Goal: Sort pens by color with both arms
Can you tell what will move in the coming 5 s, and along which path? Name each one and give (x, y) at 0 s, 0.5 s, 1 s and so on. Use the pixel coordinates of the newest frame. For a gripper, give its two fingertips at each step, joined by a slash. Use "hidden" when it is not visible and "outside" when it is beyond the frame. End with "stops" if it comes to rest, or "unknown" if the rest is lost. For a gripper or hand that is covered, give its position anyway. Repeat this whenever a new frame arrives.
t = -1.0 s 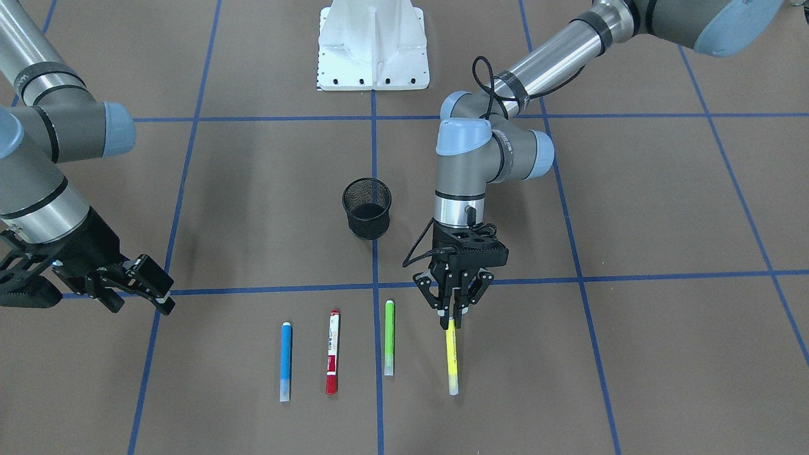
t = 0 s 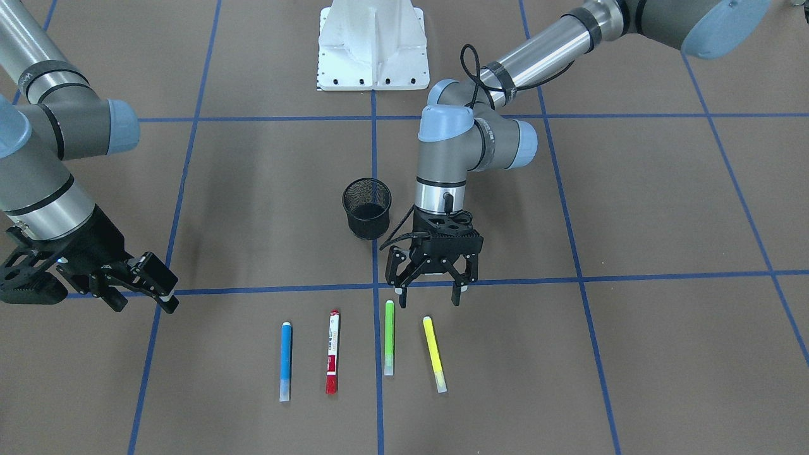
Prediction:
robot's left gripper: (454, 303)/(405, 305) (540, 259)/(486, 259) (702, 214)/(643, 212) outside/(760, 181) outside/(782, 164) outside/(787, 164) outside/(805, 167) outside outside outside outside
robot's right gripper: (173, 309)/(126, 308) (143, 315)/(90, 319) (40, 303)/outside outside outside outside outside outside outside stops

